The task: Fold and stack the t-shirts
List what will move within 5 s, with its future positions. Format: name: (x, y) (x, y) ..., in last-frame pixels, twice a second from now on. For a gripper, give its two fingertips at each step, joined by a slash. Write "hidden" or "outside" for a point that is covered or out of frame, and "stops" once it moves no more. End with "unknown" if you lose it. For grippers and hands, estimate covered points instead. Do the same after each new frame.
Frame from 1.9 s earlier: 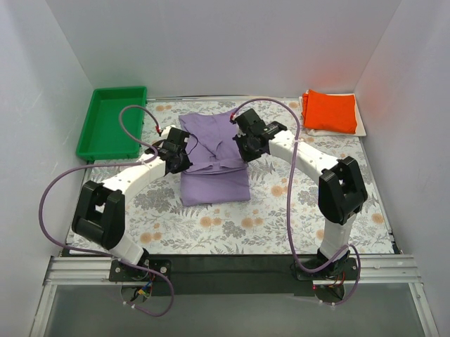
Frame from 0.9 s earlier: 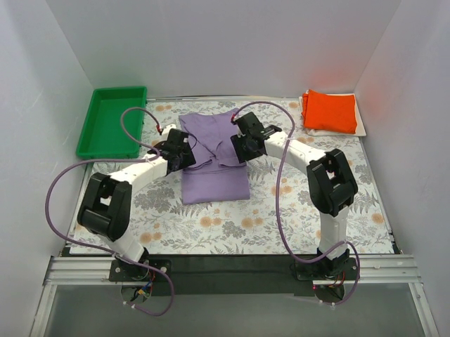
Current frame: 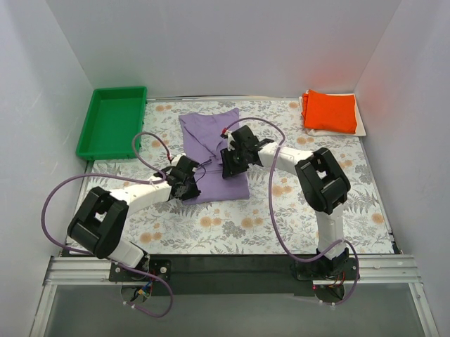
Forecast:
purple t-shirt: (214, 157) (214, 157) (214, 157) (214, 157) (214, 159) (218, 169) (221, 178) (224, 185) stops
robot's left gripper: (197, 194)/(198, 192) (197, 194)/(198, 192) (197, 173)/(199, 170) (195, 159)/(199, 152) (193, 191)/(197, 185) (201, 214)/(205, 207) (194, 229)/(198, 220) (190, 235)/(194, 228) (192, 241)/(197, 231) (193, 237)/(199, 228) (198, 238)/(203, 231)
robot's right gripper: (223, 176)/(228, 174) (221, 148)/(227, 146) (234, 138)/(241, 137) (234, 175)/(241, 175) (229, 190)/(233, 191) (244, 214)/(247, 214) (239, 216)/(243, 215) (220, 236)/(221, 235) (221, 223)/(225, 220) (249, 218)/(260, 216) (256, 224)/(267, 223)

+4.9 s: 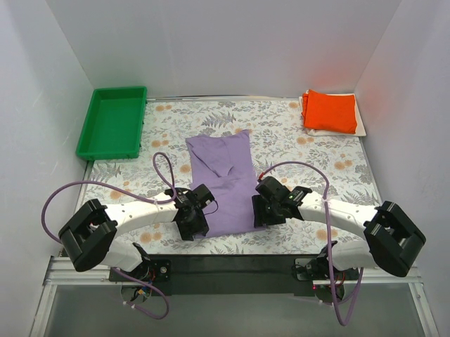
purple t-shirt: (224, 185) (224, 185) (224, 185) (230, 196) (232, 193) (231, 184) stops
robot's left gripper: (198, 238)/(203, 230) (198, 238)/(202, 232) (203, 235)/(203, 234) (202, 246)/(202, 246) (206, 204)/(206, 204) (199, 180)/(199, 180) (199, 173)/(199, 173) (200, 169)/(200, 169) (194, 171)/(202, 158) (189, 170)/(200, 158) (193, 172)/(202, 163)
robot's right gripper: (256, 224)/(267, 223) (257, 225)/(265, 224) (260, 226)/(260, 226) (269, 242)/(269, 242) (268, 205)/(268, 205) (263, 171)/(263, 171) (259, 162)/(259, 162) (257, 159)/(257, 159) (259, 161)/(267, 159) (255, 155)/(264, 152) (253, 152)/(259, 149)

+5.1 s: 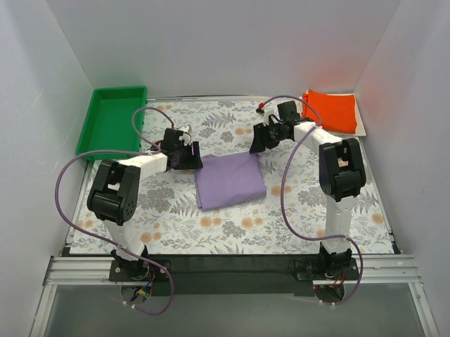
robot's left gripper: (196, 170)/(204, 163) (203, 165)/(203, 164) (205, 158)/(205, 158) (206, 159)/(206, 159) (197, 160)/(207, 150) (206, 151)/(209, 144) (206, 154)/(210, 146) (220, 177)/(224, 169) (213, 193)/(216, 188) (212, 194)/(215, 188) (223, 182)/(238, 174)
robot's right gripper: (251, 150)/(257, 148) (251, 152)/(251, 152) (254, 143)/(254, 143) (259, 148)/(259, 148) (260, 146)/(264, 145) (248, 147)/(251, 147) (255, 150)/(258, 151) (234, 175)/(236, 175) (244, 194)/(246, 195) (256, 194)/(257, 194) (274, 161)/(284, 160)

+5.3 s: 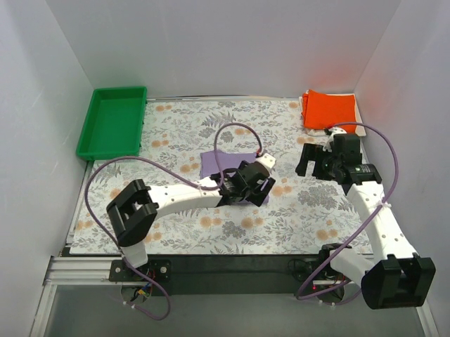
purple t-shirt: (235, 176) (235, 176) (233, 176) (232, 174) (232, 174) (234, 172) (240, 161) (251, 147) (280, 118) (302, 105) (316, 101)
robot's left gripper: (248, 193)/(264, 193) (262, 203)/(273, 207) (264, 200)/(264, 200) (262, 185)/(262, 185) (261, 187)/(261, 187) (263, 185)/(263, 185) (256, 187)/(271, 183) (200, 169)/(216, 152) (186, 187)/(199, 168) (181, 199)/(194, 180) (183, 199)/(196, 180)
robot's right gripper: (298, 168)/(321, 172) (306, 184)/(329, 193) (298, 185)/(318, 194) (283, 180)/(294, 193) (262, 173)/(270, 186) (250, 172)/(256, 183) (253, 177)/(253, 177) (266, 140)/(266, 140) (297, 108)/(297, 108) (322, 90)/(322, 90) (343, 88)/(343, 88)

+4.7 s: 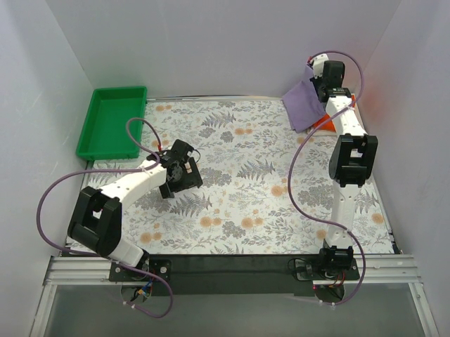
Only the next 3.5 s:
purple t-shirt: (305, 103) (323, 99) (326, 105) stops
robot's left gripper: (181, 199)/(195, 181) (183, 199)/(196, 181) (183, 200)/(196, 182) (181, 195)/(195, 176) (154, 172)/(164, 149) (131, 180)/(138, 159) (138, 181)/(143, 161) (139, 182)/(142, 162)
robot's right gripper: (327, 88)/(327, 88) (351, 89)/(351, 89) (348, 103)/(360, 100) (340, 91)/(357, 88) (348, 99)/(380, 104) (345, 159)/(379, 163) (343, 174)/(377, 175) (338, 179)/(372, 179)

